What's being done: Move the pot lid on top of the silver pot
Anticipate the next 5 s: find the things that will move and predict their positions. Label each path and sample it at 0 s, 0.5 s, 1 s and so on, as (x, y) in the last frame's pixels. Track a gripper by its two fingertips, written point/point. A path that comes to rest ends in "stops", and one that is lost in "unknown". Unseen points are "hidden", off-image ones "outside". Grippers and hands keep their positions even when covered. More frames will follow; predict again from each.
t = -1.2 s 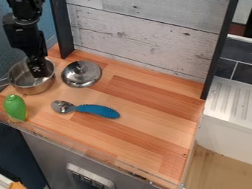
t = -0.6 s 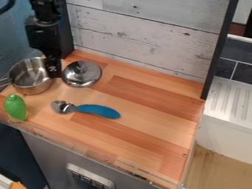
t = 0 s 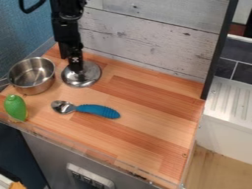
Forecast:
silver pot lid: (81, 74) (81, 74) (81, 73) (78, 76) (78, 79) (59, 75) (41, 72) (23, 68) (25, 69) (32, 71) (32, 71)
black robot gripper: (77, 72)/(76, 60) (85, 80)/(83, 66) (87, 79)/(85, 66) (84, 80)/(82, 73) (83, 82)/(80, 75) (65, 78)/(62, 72) (47, 75)/(45, 68) (28, 71)/(27, 65) (31, 72)/(29, 65) (38, 74)/(36, 67) (38, 75)/(37, 68)

